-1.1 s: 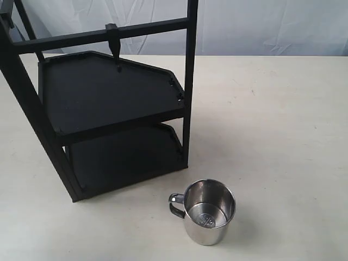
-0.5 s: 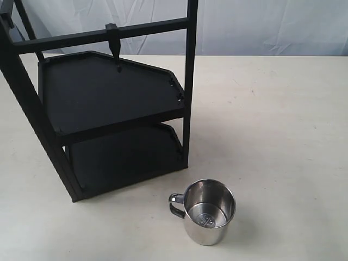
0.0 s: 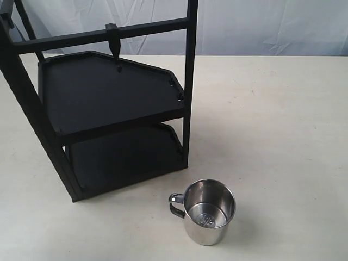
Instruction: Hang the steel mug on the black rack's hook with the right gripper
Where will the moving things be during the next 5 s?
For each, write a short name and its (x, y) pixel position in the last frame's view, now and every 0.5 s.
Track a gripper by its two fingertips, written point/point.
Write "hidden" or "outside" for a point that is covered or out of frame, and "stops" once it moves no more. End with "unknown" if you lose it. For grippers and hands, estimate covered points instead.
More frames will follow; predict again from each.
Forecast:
steel mug: (208, 212) (208, 212) (208, 212) (211, 210) (217, 208) (206, 206) (159, 140) (143, 124) (130, 110) stops
robot's right gripper: outside outside (303, 121)/(304, 121) (224, 190)/(251, 183) (232, 203)/(235, 202) (221, 199)/(224, 199) (167, 153)/(168, 155) (143, 119)/(144, 121) (141, 132)/(142, 134) (137, 123)/(153, 145) (152, 109)/(167, 131)

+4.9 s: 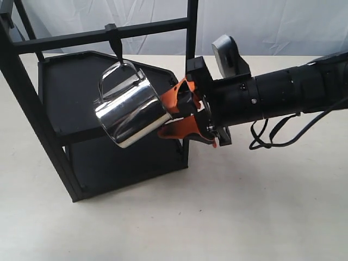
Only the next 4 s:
robot's right gripper: (149, 109)/(165, 132) (157, 106)/(175, 125) (200, 107)/(220, 114) (276, 84)/(276, 84) (344, 102)/(344, 102) outside stops

